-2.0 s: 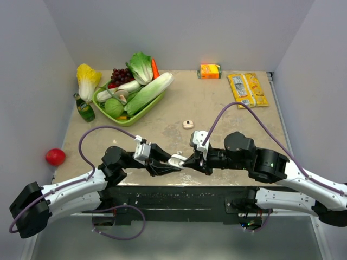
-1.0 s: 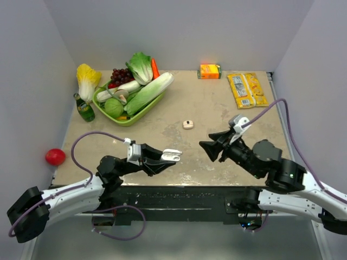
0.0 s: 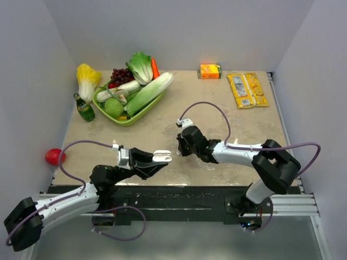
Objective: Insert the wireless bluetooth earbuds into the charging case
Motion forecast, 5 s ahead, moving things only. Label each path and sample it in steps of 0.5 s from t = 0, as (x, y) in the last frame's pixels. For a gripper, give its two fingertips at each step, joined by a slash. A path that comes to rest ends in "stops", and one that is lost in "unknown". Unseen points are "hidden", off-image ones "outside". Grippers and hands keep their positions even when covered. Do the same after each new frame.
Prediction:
robot's right gripper: (179, 148)/(179, 148) (183, 154)/(183, 154) (181, 151)/(181, 151) (178, 145)/(180, 144) (169, 146)/(176, 142) (170, 154)/(177, 149) (172, 153)/(178, 148) (174, 150)/(180, 146) (171, 153)/(177, 149) (171, 153)/(177, 148) (174, 151)/(179, 147)

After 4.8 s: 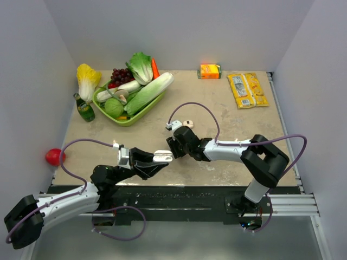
white charging case: (163, 157) (163, 157) (163, 156) (164, 155) (171, 155) (178, 158) (179, 163) (180, 164) (180, 163) (179, 161) (179, 158)
white earbud: (159, 158) (159, 158) (159, 158) (160, 157) (166, 156) (173, 158) (175, 162) (176, 164) (176, 163) (175, 161) (175, 158)
white earbud: hidden hidden hidden (192, 144) (191, 152) (187, 162) (180, 164) (178, 163) hidden hidden (183, 161)
robot's left gripper: (167, 157)/(168, 162) (167, 157)/(168, 162) (167, 157)/(168, 162) (166, 153)/(168, 158) (173, 153)/(174, 159) (183, 163)/(183, 168) (184, 165)/(183, 170) (185, 167)/(184, 173) (185, 166)/(184, 172) (184, 164)/(184, 170) (183, 159)/(183, 165)
robot's right gripper: (172, 151)/(178, 148) (176, 150)/(179, 148) (180, 147)/(180, 147) (190, 136)/(190, 136) (195, 155)/(195, 155) (185, 164)/(185, 164) (180, 165)/(180, 165) (179, 162)/(179, 162) (177, 167)/(178, 161) (189, 140)/(190, 139) (182, 145)/(182, 145)

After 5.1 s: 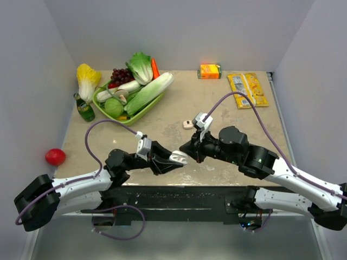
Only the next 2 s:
white charging case: (179, 158) (178, 149) (177, 145) hidden (170, 142)
robot's left gripper: (183, 158)/(183, 164) (182, 151)/(183, 156) (178, 147)/(181, 149) (171, 141)/(178, 142) (149, 142)/(165, 140)
robot's right gripper: (180, 148)/(180, 148) (190, 142)/(193, 140) (198, 148)/(203, 146) stops

